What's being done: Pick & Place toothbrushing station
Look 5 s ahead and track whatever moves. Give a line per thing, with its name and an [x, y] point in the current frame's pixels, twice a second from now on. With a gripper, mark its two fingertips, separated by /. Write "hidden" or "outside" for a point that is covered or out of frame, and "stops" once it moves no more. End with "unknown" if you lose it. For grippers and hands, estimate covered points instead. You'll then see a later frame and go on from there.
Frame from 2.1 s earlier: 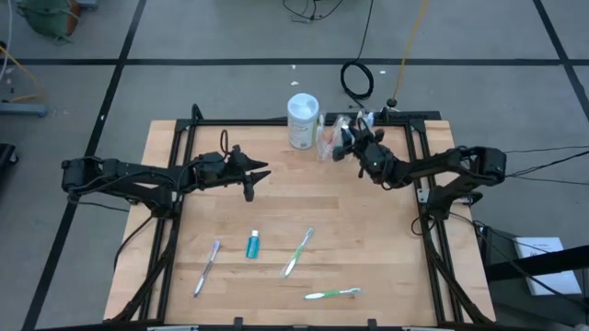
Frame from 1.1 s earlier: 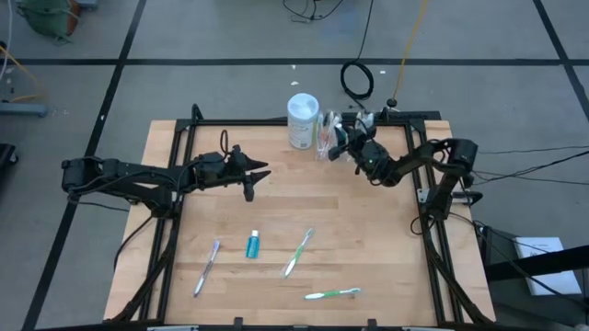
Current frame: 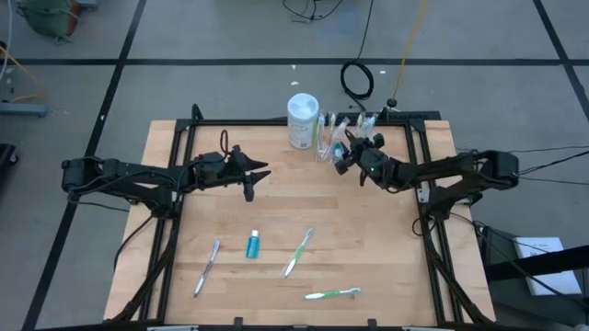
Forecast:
robot's left gripper: [269, 165]/[271, 172] [269, 165]/[271, 172] [269, 165]/[271, 172] [269, 165]/[271, 172] [269, 165]/[271, 172] [269, 165]/[271, 172] [268, 164]/[271, 171] [269, 164]/[271, 170] [269, 162]/[271, 169] [269, 170]/[271, 177] [263, 190]/[265, 197]
robot's right gripper: [341, 142]/[349, 137] [333, 155]/[336, 151] [335, 153]/[335, 153] [335, 153]/[335, 153] [339, 150]/[339, 150] [338, 154]/[338, 154] [339, 148]/[339, 148] [342, 139]/[342, 139] [349, 146]/[349, 146] [341, 178]/[341, 178] [343, 204]/[343, 204]

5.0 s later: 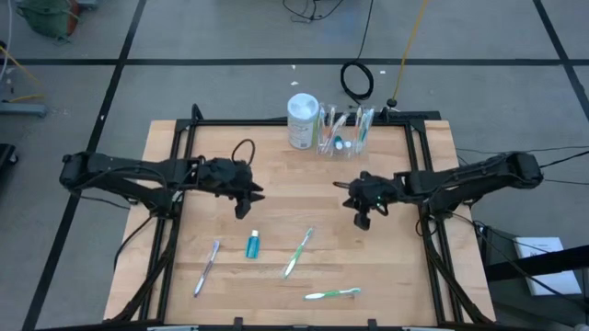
purple and white toothbrush: [207, 268] [207, 268] [207, 268] [207, 268] [207, 268] [208, 268] [225, 260] [260, 217] [283, 182] [287, 182] [289, 181]
robot's left gripper: [263, 190]/[265, 197] [248, 215]/[251, 220] [245, 222]/[247, 228] [215, 238]/[222, 246] [204, 248]/[213, 255] [206, 252]/[211, 256] [233, 249]/[233, 249] [266, 208]/[266, 208] [286, 180]/[286, 180] stops
robot's right gripper: [343, 204]/[343, 204] [349, 212]/[349, 212] [351, 213]/[351, 213] [352, 212]/[352, 212] [354, 212]/[354, 212] [354, 207]/[354, 207] [353, 202]/[353, 202] [335, 187]/[335, 186] [311, 181]/[312, 174] [290, 178]/[291, 165] [287, 173]/[287, 169]

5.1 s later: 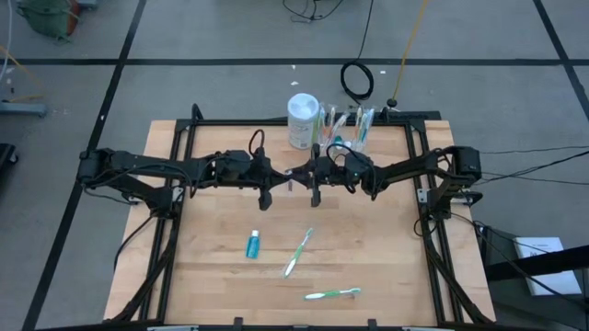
purple and white toothbrush: [290, 180] [306, 168] [353, 126] [362, 122] [362, 127] [362, 130] stops
robot's left gripper: [289, 179]/[289, 179] [287, 173]/[288, 179] [285, 172]/[287, 179] [284, 171]/[287, 178] [284, 170]/[287, 177] [284, 170]/[287, 177] [284, 171]/[287, 177] [281, 171]/[284, 178] [261, 148]/[264, 155] [258, 144]/[262, 151] [258, 144]/[262, 150]
robot's right gripper: [287, 173]/[287, 172] [290, 170]/[290, 170] [351, 110]/[352, 110] [361, 110]/[363, 110] [364, 123]/[366, 122] [364, 125]/[370, 123] [363, 139]/[372, 133] [352, 153]/[355, 145] [356, 155]/[358, 147] [354, 154]/[355, 147] [355, 152]/[355, 152]

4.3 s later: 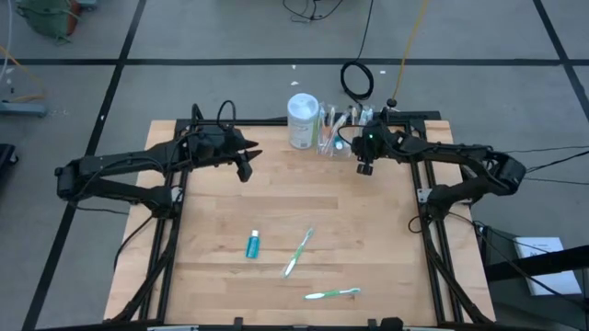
clear plastic toothbrush holder: [341, 142] [344, 142] [346, 142] [343, 167] [333, 191] [332, 189] stops
purple and white toothbrush: [362, 131] [364, 132] [366, 133] [363, 157] [352, 179] stops
white toothbrush: [335, 133] [334, 134] [333, 134] [331, 153] [323, 179] stops
small blue mouthwash bottle: [339, 143] [340, 143] [341, 143] [338, 165] [329, 193] stops
robot's left gripper: [259, 145]/[262, 151] [258, 144]/[262, 151] [258, 144]/[262, 150] [258, 144]/[262, 150] [258, 144]/[262, 151] [265, 167]/[266, 174] [277, 196]/[278, 202] [289, 226]/[288, 233] [300, 236]/[299, 242] [304, 233]/[306, 240] [308, 230]/[310, 236]
robot's right gripper: [354, 152]/[355, 145] [354, 152]/[355, 149] [354, 154]/[354, 154] [353, 176]/[353, 176] [345, 202]/[345, 201] [343, 204]/[343, 203] [343, 201]/[343, 198] [345, 204]/[346, 196] [349, 205]/[350, 198] [343, 214]/[342, 205] [343, 213]/[343, 205]

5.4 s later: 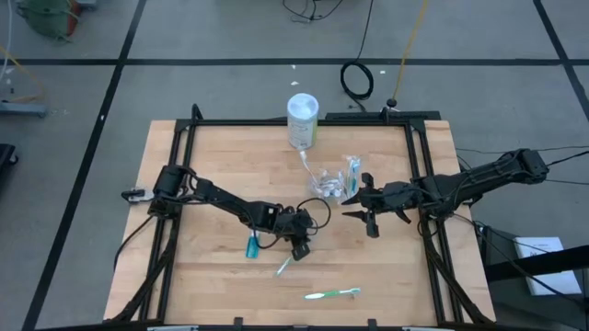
green and white toothbrush: [294, 254] [292, 237] [317, 178] [321, 171] [323, 169] [323, 175] stops
robot's left gripper: [307, 236]/[309, 241] [311, 227]/[312, 228] [325, 167]/[326, 168] [331, 155]/[331, 155] [330, 155]/[330, 155] [324, 163]/[325, 164] [314, 162]/[316, 165] [308, 171]/[313, 181] [329, 215]/[329, 220] [340, 187]/[340, 188] [323, 167]/[324, 167]
robot's right gripper: [343, 213]/[343, 205] [343, 213]/[343, 205] [343, 213]/[343, 205] [343, 213]/[343, 205] [343, 213]/[343, 205] [343, 213]/[343, 204] [343, 213]/[343, 205] [343, 213]/[343, 205] [343, 195]/[344, 188] [343, 192]/[343, 191] [343, 191]/[343, 191]

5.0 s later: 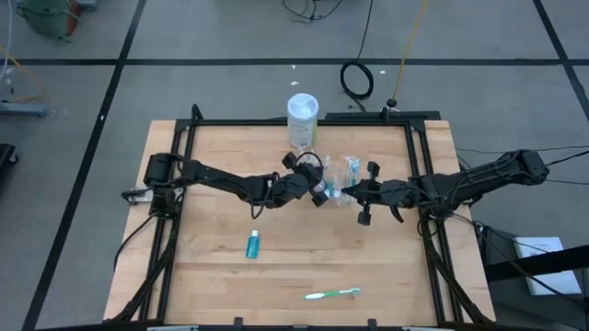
robot's left gripper: [323, 167]/[324, 167] [320, 168]/[321, 169] [322, 178]/[322, 179] [320, 192]/[320, 194] [328, 199]/[327, 211] [335, 192]/[334, 205] [327, 180]/[327, 192] [327, 177]/[327, 184] [324, 178]/[325, 183] [321, 176]/[322, 183] [313, 168]/[314, 180]
robot's right gripper: [343, 191]/[343, 191] [336, 196]/[336, 196] [337, 182]/[337, 182] [347, 177]/[347, 177] stops

